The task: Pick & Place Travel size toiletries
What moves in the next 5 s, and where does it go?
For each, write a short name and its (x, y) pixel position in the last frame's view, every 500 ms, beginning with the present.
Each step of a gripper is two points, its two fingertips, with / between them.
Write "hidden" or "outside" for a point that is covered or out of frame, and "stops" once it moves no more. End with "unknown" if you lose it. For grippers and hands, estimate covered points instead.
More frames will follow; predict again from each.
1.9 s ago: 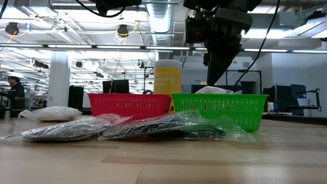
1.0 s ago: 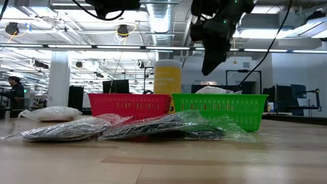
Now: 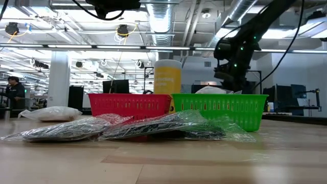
black item in clear wrapper: hidden hidden hidden hidden hidden hidden hidden (217, 65) (203, 41) (191, 22) (181, 20)
robot's left gripper: (141, 4)/outside (141, 5)/(142, 0) (141, 5)/(142, 0) (141, 5)/(142, 0) (141, 5)/(142, 0) (141, 5)/(142, 0) (141, 5)/outside (143, 5)/outside (160, 19)/(163, 13) (166, 28)/(173, 16) (166, 27)/(173, 14)
robot's right gripper: (225, 102)/(228, 103) (224, 106)/(228, 106) (225, 111)/(230, 112) (223, 119)/(229, 119) (227, 121)/(227, 121) (226, 113)/(226, 113) (220, 87)/(220, 87) (213, 61)/(213, 61) (201, 41)/(201, 41) (191, 22)/(191, 22) (181, 21)/(181, 21)

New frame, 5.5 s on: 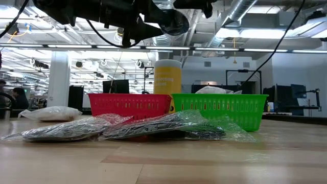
black item in clear wrapper: (172, 18) (169, 28) (163, 35) (135, 47) (132, 78) (133, 88) (133, 88) hidden hidden hidden hidden
robot's left gripper: (165, 31)/(172, 21) (169, 27)/(170, 26) (162, 35)/(162, 34) (136, 50)/(136, 49) (134, 78)/(134, 78) (135, 87)/(135, 87) (135, 88)/(136, 85) (138, 65)/(140, 59) (107, 75)/(108, 71) (84, 81)/(84, 80) (74, 99)/(77, 100)
robot's right gripper: (174, 6)/(174, 6) (172, 15)/(172, 15) (181, 20)/(182, 23) (189, 29)/(190, 33) (189, 30)/(191, 33) (189, 31)/(190, 35) (188, 39)/(189, 41) stops

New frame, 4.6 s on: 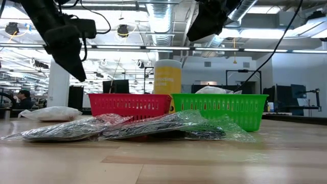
white plastic packet: (51, 114) (51, 114) (50, 114) (59, 102) (82, 75) (105, 47) (125, 31) (141, 33) (148, 30) (147, 28) (146, 30)
robot's left gripper: (84, 82)/(85, 81) (74, 101)/(78, 102) (72, 112)/(76, 113) (76, 113)/(76, 113) (87, 102)/(87, 102) (108, 55)/(108, 55) (135, 22)/(136, 22) (143, 25)/(143, 25) (150, 20)/(150, 20) stops
robot's right gripper: (188, 38)/(189, 41) (187, 38)/(189, 41) (187, 37)/(189, 41) (187, 37)/(189, 41) (187, 37)/(189, 41) (187, 37)/(188, 40) (177, 29)/(180, 33) (159, 29)/(162, 33) (152, 25)/(156, 30) (151, 21)/(154, 26) (151, 21)/(154, 27)

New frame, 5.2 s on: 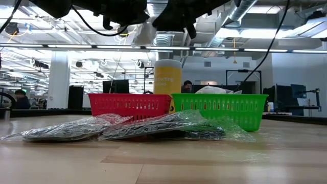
white plastic packet: (146, 32) (147, 34) (168, 54) (188, 73) (194, 83) (195, 89) stops
robot's left gripper: (150, 19)/(150, 19) (150, 19)/(151, 19) (144, 22)/(148, 21) (145, 19)/(149, 17) (145, 18)/(149, 17) (145, 18)/(149, 17) (145, 19)/(149, 17) (145, 19)/(149, 17) (150, 12)/(154, 10) (147, 22)/(144, 14) (125, 62)/(120, 54)
robot's right gripper: (153, 26)/(155, 29) (157, 33)/(157, 33) (167, 43)/(167, 43) (190, 66)/(190, 66) (198, 73)/(198, 73) (199, 87)/(199, 87) (200, 89)/(200, 89) (203, 83)/(205, 84) (207, 75)/(208, 77) (209, 56)/(208, 59) (210, 54)/(209, 58)

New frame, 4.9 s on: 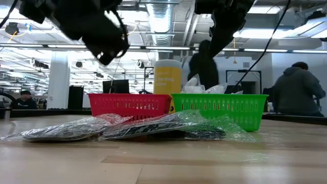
black item in clear wrapper: (69, 128) (69, 128) (69, 128) (69, 128) (69, 128) (69, 128) (68, 128) (65, 129) (62, 130) (51, 114) (79, 97)
black item in clear wrapper: (157, 126) (157, 126) (157, 126) (157, 126) (157, 126) (157, 126) (158, 126) (159, 126) (160, 126) (147, 129) (146, 129)
red plastic basket: (130, 110) (130, 110) (126, 110) (123, 110) stops
robot's left gripper: (128, 47)/(122, 37) (119, 92)/(114, 85) (118, 107)/(109, 99) (116, 101)/(107, 95) (50, 102)/(29, 92) (81, 69)/(53, 44) (109, 99)/(88, 96) (102, 128)/(81, 135) (97, 149)/(93, 152) (88, 124)/(88, 124) (126, 9)/(126, 9)

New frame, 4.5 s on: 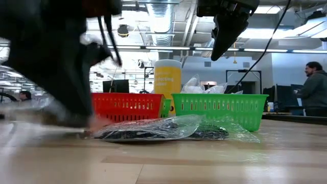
black item in clear wrapper: (51, 114) (79, 97) (106, 80) (120, 82) (123, 91) (125, 96) (125, 101) (124, 104) stops
robot's left gripper: (88, 124)/(88, 124) (126, 9)/(126, 9) (145, 49)/(145, 49) (143, 79)/(143, 79) (144, 79)/(144, 79) (147, 80)/(147, 78) (148, 78)/(148, 76) (150, 69)/(150, 67) (136, 47)/(131, 38) (126, 66)/(119, 56) (121, 111)/(112, 110)
robot's right gripper: (214, 58)/(213, 61) (214, 58)/(213, 61) (214, 58)/(213, 61) (214, 58)/(213, 61) (211, 57)/(210, 60) (211, 57)/(210, 60) (211, 56)/(210, 60) (206, 53)/(205, 57) (213, 63)/(212, 66) stops

